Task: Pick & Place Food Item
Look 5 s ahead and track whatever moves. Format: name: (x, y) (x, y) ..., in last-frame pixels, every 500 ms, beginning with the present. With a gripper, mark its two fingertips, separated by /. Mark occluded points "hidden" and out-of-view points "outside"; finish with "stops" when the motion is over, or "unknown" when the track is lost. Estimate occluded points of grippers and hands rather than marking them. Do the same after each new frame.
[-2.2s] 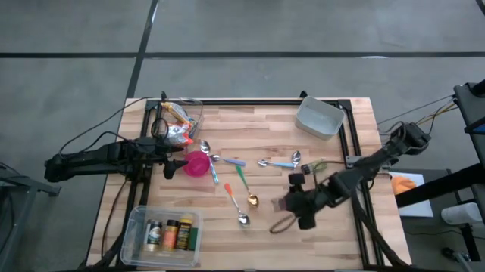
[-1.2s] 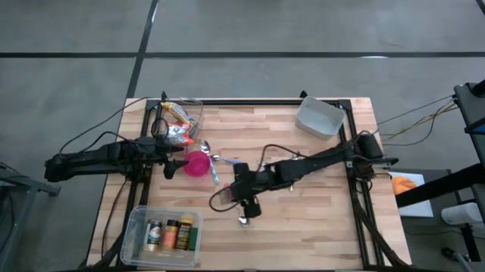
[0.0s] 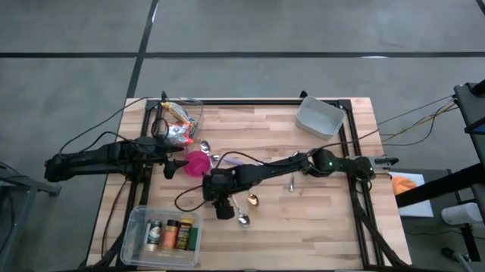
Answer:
robot's right gripper: (214, 204)/(212, 195) (214, 208)/(213, 194) (213, 210)/(212, 193) (214, 198)/(212, 179) (223, 180)/(222, 158) (263, 169)/(262, 149) (280, 165)/(277, 145) (278, 167)/(275, 147) (270, 172)/(268, 152) (259, 181)/(258, 162) (258, 191)/(256, 173)

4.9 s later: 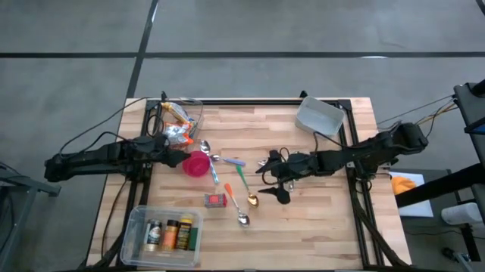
robot's left gripper: (184, 152)/(191, 156) (184, 152)/(191, 156) (187, 156)/(190, 163) (187, 147)/(190, 159) (195, 159)/(198, 175) (204, 170)/(204, 189) (213, 186)/(213, 205) (217, 194)/(216, 212) (212, 190)/(213, 208) (216, 189)/(218, 207) (219, 190)/(220, 207)

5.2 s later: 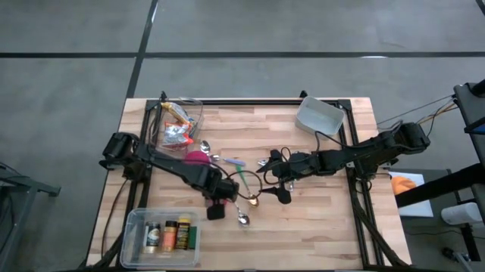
spice jar with pink label and lid: (215, 200) (215, 200) (215, 199) (212, 189) (192, 183) (169, 202) (157, 231) hidden hidden hidden (184, 235)
robot's left gripper: (218, 190)/(220, 208) (213, 194)/(214, 205) (214, 195)/(215, 204) (215, 187)/(217, 196) (186, 173)/(189, 181) (157, 200)/(163, 206) (156, 228)/(167, 229) (170, 237)/(180, 236) (177, 233)/(188, 231) (177, 234)/(188, 232) (172, 234)/(191, 231)

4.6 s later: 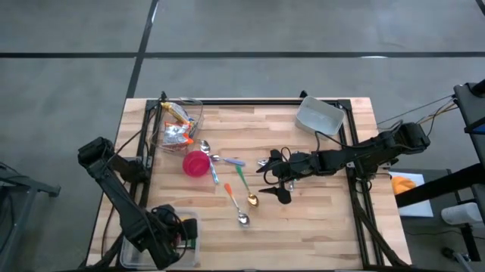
robot's left gripper: (175, 234)/(189, 232) (171, 233)/(190, 230) (184, 184)/(195, 195) (167, 138)/(175, 156) (168, 141)/(167, 162) (160, 134)/(153, 156) (161, 141)/(153, 163) (163, 143)/(155, 165) (168, 149)/(163, 172) stops

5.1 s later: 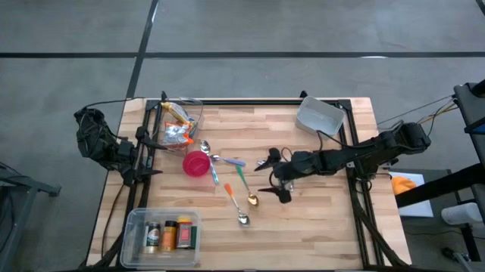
green spice jar with black lid: hidden hidden hidden (314, 167) hidden hidden (314, 167) (314, 167) hidden hidden (295, 163)
robot's right gripper: (258, 190)/(254, 171) (257, 189)/(256, 172) (264, 179)/(264, 161) (314, 173)/(312, 155) (317, 180)/(316, 163) (313, 180)/(311, 164) (314, 181)/(312, 167) (314, 179)/(312, 170) (313, 179)/(312, 171) (312, 179)/(311, 171) (289, 172)/(291, 164)

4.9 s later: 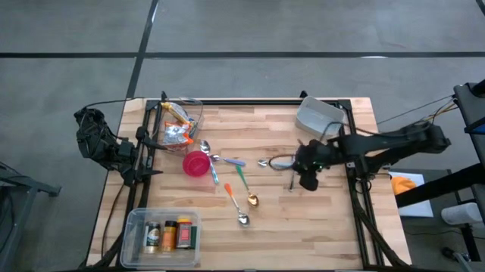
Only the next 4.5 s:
green spice jar with black lid: (302, 163) (270, 163) (232, 172) (200, 181) (193, 186) (195, 188) stops
robot's right gripper: (298, 174)/(300, 166) (265, 164)/(266, 156) (227, 179)/(227, 171) (193, 185)/(193, 176) (187, 192)/(187, 182) (189, 194)/(190, 184) (191, 195)/(191, 185) (191, 196)/(191, 184) (191, 198)/(192, 183) (188, 194)/(188, 178)

